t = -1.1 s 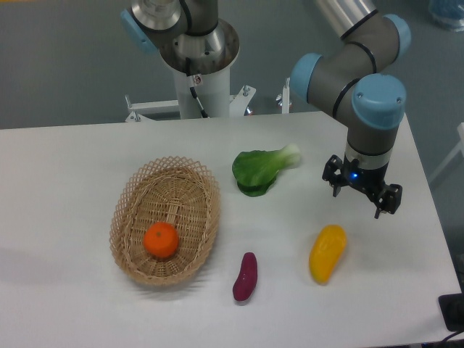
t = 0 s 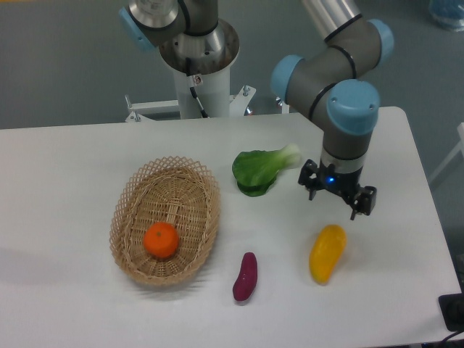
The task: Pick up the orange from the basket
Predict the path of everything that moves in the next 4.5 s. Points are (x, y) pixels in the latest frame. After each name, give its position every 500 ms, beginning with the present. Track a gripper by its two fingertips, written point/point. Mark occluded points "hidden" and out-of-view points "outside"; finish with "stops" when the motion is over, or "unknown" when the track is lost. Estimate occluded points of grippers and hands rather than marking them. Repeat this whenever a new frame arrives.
orange: (161, 240) (161, 240) (161, 240) (161, 240) (161, 240) (161, 241) (168, 248) (202, 251) (265, 241) (299, 235)
gripper: (353, 215)/(315, 197) (302, 231)/(261, 219) (225, 245)/(184, 234) (189, 243)/(151, 231) (182, 243)/(145, 230) (183, 244)/(147, 232) (175, 247)/(156, 242) (211, 254)/(189, 250) (287, 243)/(264, 240) (327, 233)/(304, 226)

